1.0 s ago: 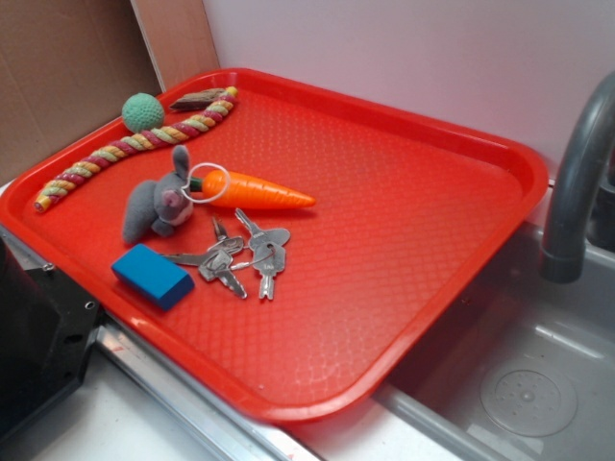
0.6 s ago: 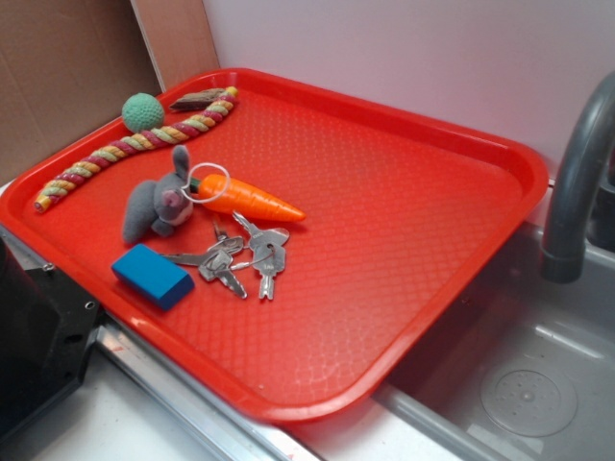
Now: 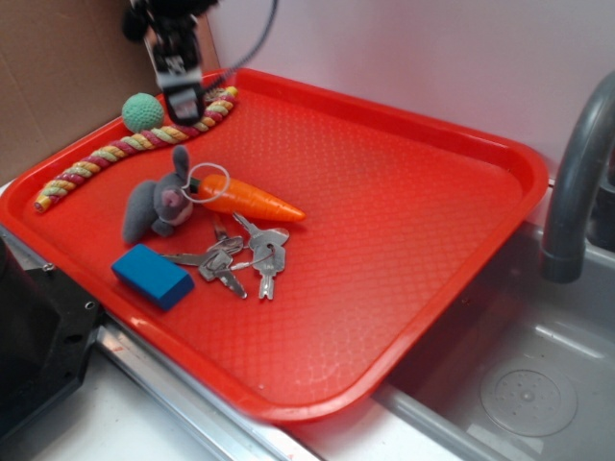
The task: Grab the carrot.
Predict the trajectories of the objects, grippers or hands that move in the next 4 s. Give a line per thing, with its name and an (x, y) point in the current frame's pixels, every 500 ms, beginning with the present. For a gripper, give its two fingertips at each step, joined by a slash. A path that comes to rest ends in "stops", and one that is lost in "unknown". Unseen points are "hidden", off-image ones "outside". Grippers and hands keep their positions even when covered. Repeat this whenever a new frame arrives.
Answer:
orange toy carrot: (245, 198) (231, 200) (169, 174) (142, 167) (141, 168) (143, 166) (143, 167) (144, 169) (145, 173)
gray plush bunny: (160, 200) (155, 204) (125, 213) (113, 217) stops
robot's right gripper: (193, 78)/(197, 117) (256, 174)/(239, 223) (217, 159)/(205, 207) (90, 102)/(106, 124) (84, 146)/(138, 148) (93, 159)/(148, 156) (100, 141)/(147, 154) (137, 158)/(174, 181) (153, 184)/(181, 199)

